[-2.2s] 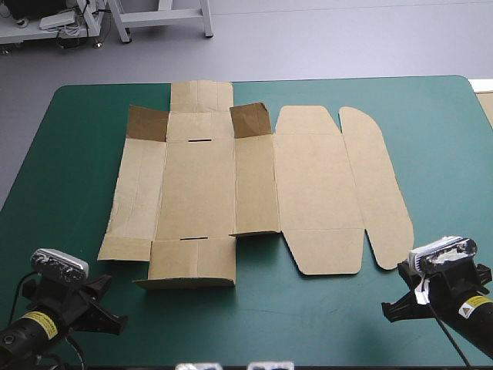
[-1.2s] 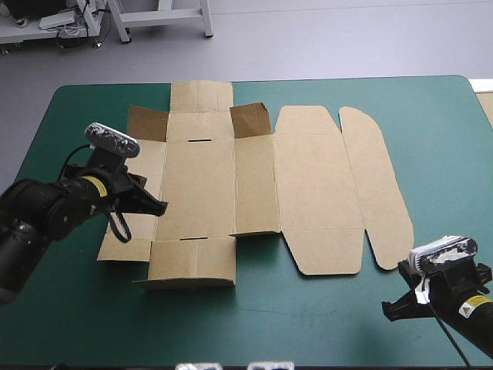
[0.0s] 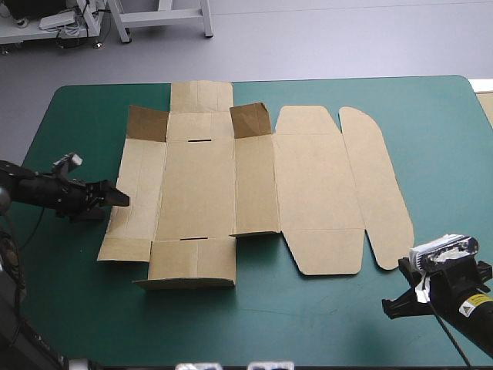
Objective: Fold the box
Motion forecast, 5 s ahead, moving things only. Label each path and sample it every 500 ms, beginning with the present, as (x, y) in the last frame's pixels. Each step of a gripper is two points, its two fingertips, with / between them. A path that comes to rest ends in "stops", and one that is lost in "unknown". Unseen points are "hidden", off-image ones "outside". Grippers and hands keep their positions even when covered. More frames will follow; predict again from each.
brown cardboard box: (256, 189) (258, 188) (264, 186) (268, 171) (270, 165) (267, 214) (273, 240) (267, 244) (261, 249) (255, 252) (250, 253)
left gripper: (105, 215)/(129, 201) (131, 211)/(148, 202) (151, 208)/(155, 206) (156, 182)/(160, 179) (174, 135)/(178, 134) (211, 123)/(213, 127) (224, 138)/(225, 142) (220, 151)/(222, 156) (217, 165)/(218, 170) (214, 172)/(216, 177) (213, 171)/(214, 177)
right gripper: (400, 261)/(384, 304) (400, 261)/(384, 304) (400, 261)/(384, 304) (400, 261)/(384, 304) (400, 258)/(384, 299) (406, 243)/(386, 282) (419, 211)/(398, 249) (385, 168)/(377, 197) (350, 124)/(356, 144) (332, 118)/(343, 132) (329, 148)/(337, 158)

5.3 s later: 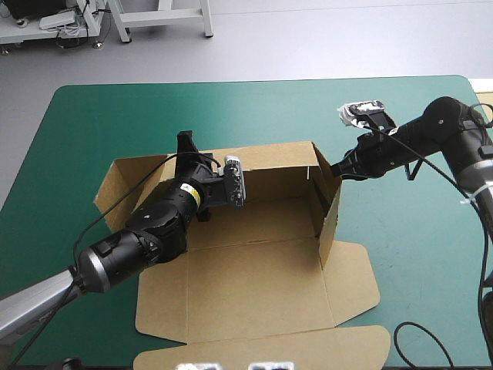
brown cardboard box: (246, 254) (245, 254) (243, 254) (243, 254) (251, 252) (255, 251) (256, 251) (268, 242) (270, 241) (281, 250) (286, 251)
left gripper: (212, 171)/(213, 177) (212, 173)/(213, 178) (212, 177)/(213, 183) (213, 178)/(214, 183) (224, 172)/(226, 177) (231, 168)/(235, 185) (236, 167)/(244, 202) (259, 171)/(267, 221) (168, 130)/(182, 174) (87, 144)/(92, 150) (91, 143)/(95, 148)
right gripper: (327, 169)/(333, 176) (327, 192)/(331, 207) (319, 196)/(323, 206) (318, 197)/(304, 225) (319, 191)/(297, 210) (319, 185)/(301, 196) (318, 178)/(310, 183) (317, 164)/(311, 168) (322, 160)/(317, 163) (347, 170)/(341, 173) (332, 163)/(326, 166)

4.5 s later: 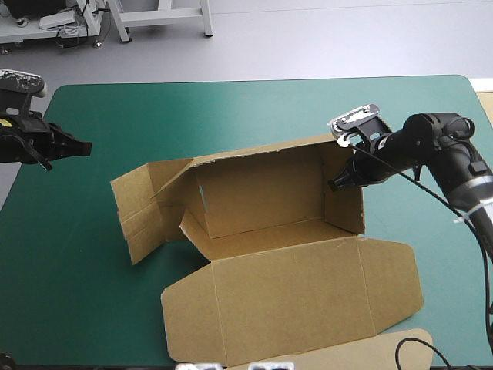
brown cardboard box: (281, 251) (286, 251) (285, 251) (285, 251) (285, 251) (285, 249) (286, 222) (298, 199) (294, 193) (307, 194) (312, 186)
left gripper: (86, 144)/(91, 150) (91, 143)/(95, 148) (92, 143)/(97, 147) (92, 143)/(97, 147) (92, 143)/(97, 147) (95, 140)/(100, 145) (85, 145)/(90, 149) (96, 153)/(100, 157) (137, 159)/(139, 164) (170, 146)/(171, 151) (191, 139)/(192, 144)
right gripper: (347, 170)/(341, 173) (332, 163)/(326, 166) (331, 159)/(317, 163) (334, 168)/(318, 173) (336, 180)/(321, 185) (332, 183)/(325, 186) (343, 148)/(336, 150) (372, 124)/(366, 126) (376, 118)/(369, 119) (378, 121)/(371, 122) (375, 117)/(369, 118)

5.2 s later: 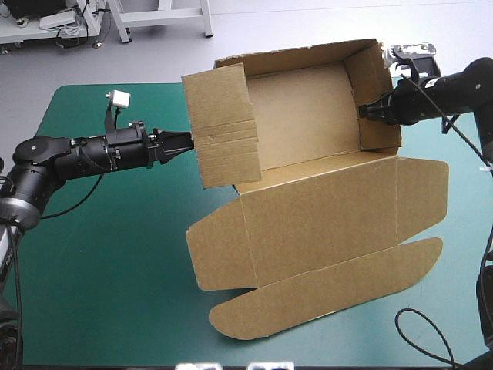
brown cardboard box: (313, 182) (310, 177) (299, 175) (272, 166) (265, 167) (270, 185) (275, 213) (282, 244) (277, 247) (272, 250) (268, 251)
left gripper: (196, 138)/(196, 143) (202, 121)/(209, 132) (214, 125)/(226, 139) (194, 126)/(215, 124) (182, 127)/(198, 119) (188, 138)/(196, 136) (192, 160)/(199, 159) (199, 189)/(205, 188) (194, 191)/(200, 190) (189, 193)/(198, 193) (178, 170)/(193, 172)
right gripper: (373, 114)/(367, 116) (368, 112)/(361, 113) (354, 108)/(348, 110) (334, 105)/(328, 106) (328, 107)/(322, 109) (325, 119)/(319, 120) (328, 144)/(321, 145) (332, 174)/(326, 175) (328, 177)/(322, 179) (325, 181)/(313, 184) (324, 165)/(300, 171)

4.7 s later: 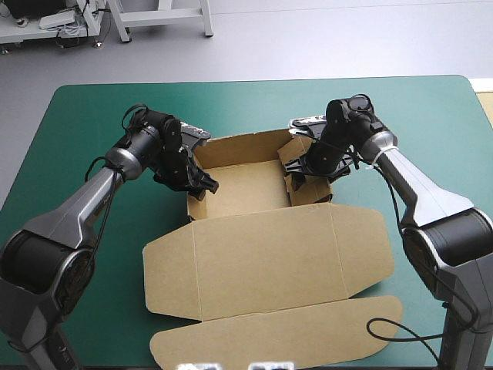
brown cardboard box: (268, 251) (268, 251) (268, 251) (295, 232) (356, 189) (379, 191) (401, 193) (414, 194) stops
left gripper: (185, 195)/(201, 198) (170, 156)/(184, 158) (113, 233)/(131, 263) (118, 267)/(136, 292) (118, 267)/(136, 291) (119, 268)/(137, 292) (120, 268)/(138, 292) (120, 268)/(139, 292) (132, 261)/(149, 286) (133, 261)/(150, 286) (137, 263)/(153, 289)
right gripper: (327, 181)/(296, 188) (323, 154)/(303, 159) (321, 160)/(302, 165) (346, 157)/(324, 162) (403, 113)/(396, 114) (435, 120)/(423, 122) (468, 127)/(449, 129) (490, 104)/(470, 105) (422, 47)/(441, 63) (351, 138)/(346, 162) (371, 236)/(366, 280)

